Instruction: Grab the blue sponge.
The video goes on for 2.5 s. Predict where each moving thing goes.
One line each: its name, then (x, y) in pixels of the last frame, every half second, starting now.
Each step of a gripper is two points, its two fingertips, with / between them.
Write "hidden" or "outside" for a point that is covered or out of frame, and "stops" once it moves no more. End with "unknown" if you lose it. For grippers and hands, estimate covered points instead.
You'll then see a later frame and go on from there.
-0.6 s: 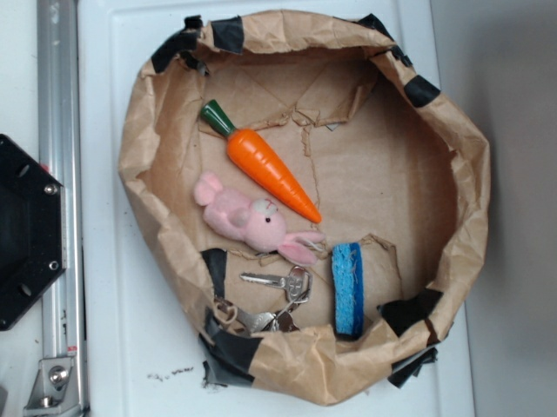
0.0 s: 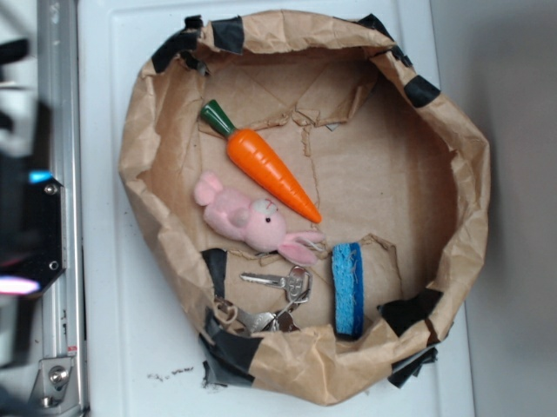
robot gripper: outside (292, 282)/(409, 282) (300, 291)/(405, 291) (302, 294)/(402, 294) (303, 297)/(398, 297) (305, 300)/(396, 300)

